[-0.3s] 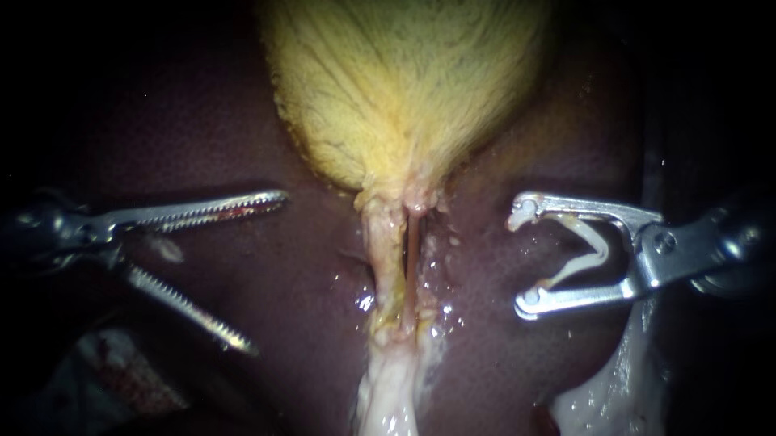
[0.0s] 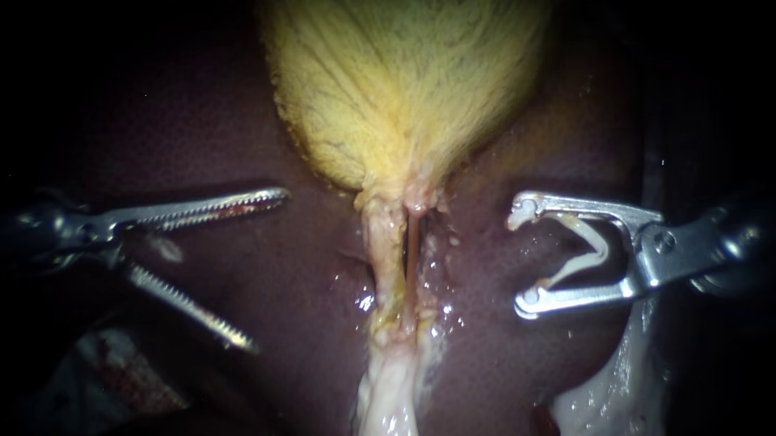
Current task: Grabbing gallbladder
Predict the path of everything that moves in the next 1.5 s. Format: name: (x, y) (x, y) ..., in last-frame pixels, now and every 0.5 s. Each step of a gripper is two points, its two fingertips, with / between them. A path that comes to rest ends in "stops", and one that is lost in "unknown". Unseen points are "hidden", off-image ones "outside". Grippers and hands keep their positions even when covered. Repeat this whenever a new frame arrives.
left gripper: (287, 195)/(257, 350) (326, 191)/(302, 339) (358, 183)/(350, 293) (389, 175)/(398, 248)

